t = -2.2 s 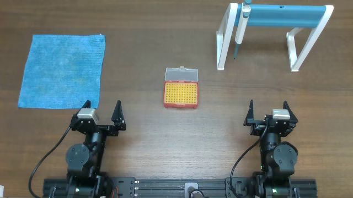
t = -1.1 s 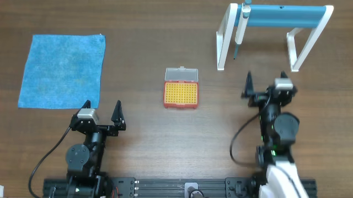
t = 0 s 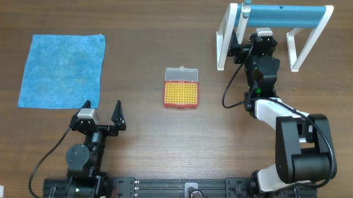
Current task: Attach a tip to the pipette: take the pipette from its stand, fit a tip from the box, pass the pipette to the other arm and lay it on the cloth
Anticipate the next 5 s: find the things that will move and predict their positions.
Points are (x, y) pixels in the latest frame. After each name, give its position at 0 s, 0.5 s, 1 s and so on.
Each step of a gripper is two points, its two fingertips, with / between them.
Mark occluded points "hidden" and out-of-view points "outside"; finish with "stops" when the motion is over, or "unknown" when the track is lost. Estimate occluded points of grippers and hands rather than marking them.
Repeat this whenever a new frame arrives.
white and blue pipette: (242, 27) (250, 26) (251, 25) (197, 57) (181, 64) (175, 67) (174, 67) (176, 65) (178, 57) (174, 73) (170, 89)
yellow pipette tip: (178, 92) (178, 92) (178, 92) (178, 92) (178, 92) (178, 92) (178, 92) (178, 92) hidden hidden (176, 142)
robot's left gripper: (90, 101)/(118, 101) (90, 101)/(118, 101) (90, 101)/(118, 101) (90, 101)/(118, 101) (90, 101)/(118, 101) (90, 101)/(118, 101) (90, 101)/(118, 101) (90, 101)/(118, 101) (90, 101)/(118, 101) (90, 101)/(118, 101) (135, 114)/(134, 109)
robot's right gripper: (234, 29)/(261, 28) (246, 27)/(249, 27) (246, 27)/(249, 27) (188, 58)/(191, 56) (171, 73)/(173, 71) (170, 71)/(172, 69) (169, 71)/(171, 70) (170, 72)/(172, 70) (171, 64)/(174, 61) (165, 88)/(167, 87) (164, 96)/(166, 95)

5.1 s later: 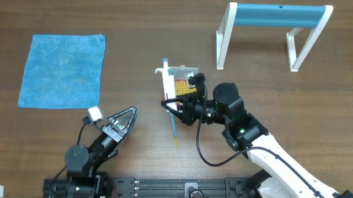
white and blue pipette: (169, 92) (167, 98) (167, 98) (164, 103) (79, 67) (62, 63) stops
yellow pipette tip: (176, 142) (178, 150) (178, 150) (179, 147) (99, 115) hidden hidden hidden hidden (56, 100) (56, 100)
robot's left gripper: (135, 114)/(134, 108) (153, 92)/(151, 94) (171, 84)/(170, 87) (167, 90)/(167, 89) (73, 55)/(77, 52) (58, 58)/(62, 58) (61, 48)/(65, 48) (64, 53)/(75, 54) (34, 29)/(64, 31) (67, 41)/(106, 47) (96, 129)/(125, 123)
robot's right gripper: (162, 104)/(164, 103) (161, 110)/(162, 109) (161, 110)/(162, 109) (164, 118)/(175, 114) (186, 103)/(198, 103) (188, 98)/(202, 101) (187, 95)/(202, 98) (187, 95)/(202, 99) (190, 92)/(205, 96) (216, 106)/(239, 98) (230, 137)/(254, 130)

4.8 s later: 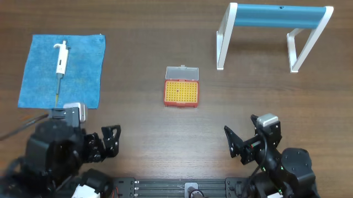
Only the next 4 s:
robot's left gripper: (87, 129)/(119, 125) (86, 117)/(114, 109) (77, 102)/(101, 95) (85, 104)/(109, 99) stops
robot's right gripper: (226, 127)/(250, 117) (231, 140)/(254, 133) (231, 140)/(254, 133) (231, 140)/(254, 133) (234, 128)/(260, 120) (248, 103)/(275, 100) (253, 102)/(281, 100) stops

